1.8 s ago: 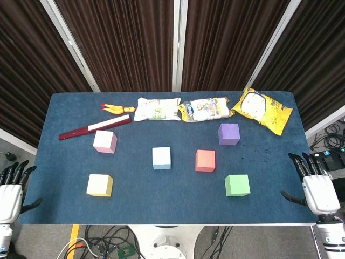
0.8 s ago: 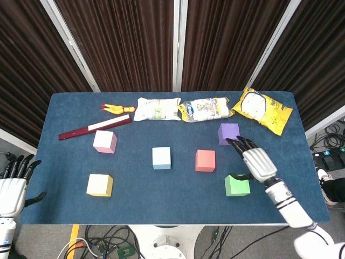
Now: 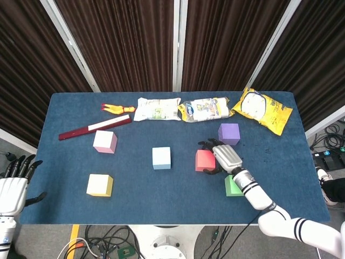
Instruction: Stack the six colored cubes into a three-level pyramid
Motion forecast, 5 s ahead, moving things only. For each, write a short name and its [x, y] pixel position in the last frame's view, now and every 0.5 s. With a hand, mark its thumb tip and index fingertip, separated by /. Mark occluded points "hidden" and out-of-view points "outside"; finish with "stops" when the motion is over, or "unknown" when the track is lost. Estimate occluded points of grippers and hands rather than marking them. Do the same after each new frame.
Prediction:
red cube: [205, 161] [199, 156] [186, 155] [179, 157] [177, 158] stops
green cube: [237, 186] [237, 186] [237, 186] [237, 186] [237, 186] [237, 186] [237, 186] [237, 186] [237, 186] [237, 186] [236, 179]
left hand: [46, 193]/[43, 161] [47, 192]/[44, 160] [47, 191]/[44, 160] [47, 191]/[44, 160] [47, 191]/[44, 160] [48, 191]/[45, 160] [48, 191]/[45, 160] [49, 190]/[45, 160] [52, 189]/[50, 158] stops
right hand: [203, 170]/[198, 144] [197, 165]/[193, 143] [185, 163]/[180, 143] [177, 164]/[173, 144] [176, 165]/[171, 145] [175, 166]/[170, 146] [176, 167]/[169, 139] [194, 165]/[187, 133] [234, 193]/[229, 155] [243, 199]/[237, 165] [238, 191]/[233, 164]

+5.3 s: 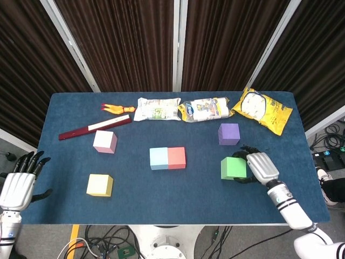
green cube: [233, 168] [211, 154] [197, 156] [195, 156] stops
left hand: [52, 189]/[51, 158] [50, 190]/[49, 158] [51, 189]/[49, 158] [51, 190]/[49, 158] [51, 190]/[49, 158] [51, 189]/[49, 158] [51, 189]/[50, 158] [56, 189]/[57, 157] [76, 190]/[84, 159] [88, 196]/[98, 165] [90, 200]/[99, 168]
right hand: [234, 179]/[232, 156] [212, 163]/[208, 141] [199, 164]/[194, 142] [196, 165]/[191, 144] [194, 164]/[188, 143] [193, 164]/[186, 141] [192, 168]/[184, 142] [199, 164]/[192, 133] [224, 158]/[221, 122] [233, 159]/[231, 124] [234, 160]/[232, 125]

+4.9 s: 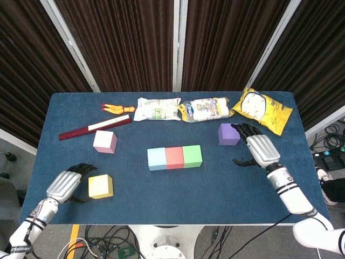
yellow cube: [101, 186] [101, 186] [108, 178] [136, 160] [159, 153] [173, 150] [183, 152] stops
left hand: [88, 201]/[97, 168] [100, 197]/[106, 166] [109, 188]/[113, 163] [136, 170]/[141, 144] [159, 163]/[164, 138] [173, 161]/[178, 135] [183, 162]/[188, 137] [184, 162]/[190, 137] [185, 161]/[190, 136] [185, 161]/[192, 134] [170, 156]/[178, 123]
right hand: [233, 160]/[231, 125] [236, 161]/[234, 126] [239, 158]/[239, 122] [244, 154]/[250, 118] [247, 154]/[251, 116] [249, 155]/[253, 116] [251, 154]/[255, 116] [252, 153]/[257, 115] stops

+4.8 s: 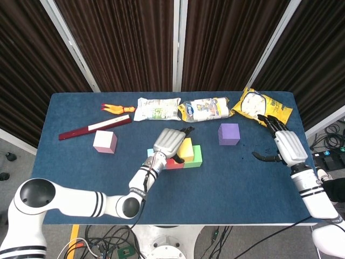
pink cube: [105, 142] [105, 142] [105, 142] [105, 142] [105, 142] [105, 142] [105, 142] [112, 143] [131, 144] [149, 146] [156, 149]
left hand: [184, 161]/[194, 128] [149, 149]/[153, 114] [122, 152]/[126, 119] [110, 157]/[115, 126] [107, 155]/[112, 124] [104, 153]/[109, 122] [100, 153]/[106, 126] [109, 152]/[110, 128] [128, 154]/[129, 129] [145, 155]/[148, 131] [154, 159]/[156, 134]

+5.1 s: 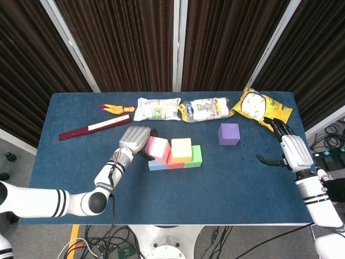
left hand: [155, 159]/[157, 134] [158, 158]/[160, 134] [160, 159]/[162, 135] [159, 161]/[164, 132] [153, 158]/[159, 125] [140, 159]/[145, 124] [132, 161]/[138, 126] [132, 161]/[137, 126] [132, 160]/[137, 125] [132, 159]/[137, 125] [133, 157]/[137, 124]
right hand: [256, 155]/[264, 118] [255, 156]/[263, 118] [255, 156]/[261, 119] [253, 157]/[258, 121] [244, 161]/[246, 124] [220, 164]/[217, 127] [196, 161]/[190, 128] [190, 160]/[185, 134] [189, 159]/[184, 138] [189, 159]/[183, 138] [192, 161]/[184, 129]

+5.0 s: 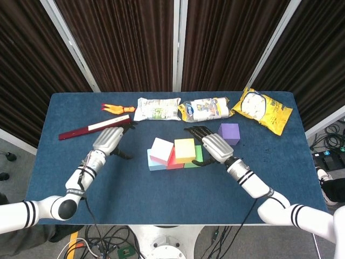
left hand: [133, 157]/[137, 124] [143, 160]/[151, 128] [149, 161]/[157, 134] [151, 161]/[157, 137] [152, 160]/[155, 137] [150, 159]/[150, 136] [155, 160]/[154, 137] [156, 160]/[154, 136] [157, 160]/[154, 137] [156, 161]/[154, 137] [146, 159]/[147, 128]
right hand: [192, 161]/[184, 129] [213, 153]/[210, 117] [222, 151]/[221, 113] [224, 151]/[223, 114] [225, 151]/[225, 114] [225, 151]/[225, 114] [226, 151]/[227, 114] stops

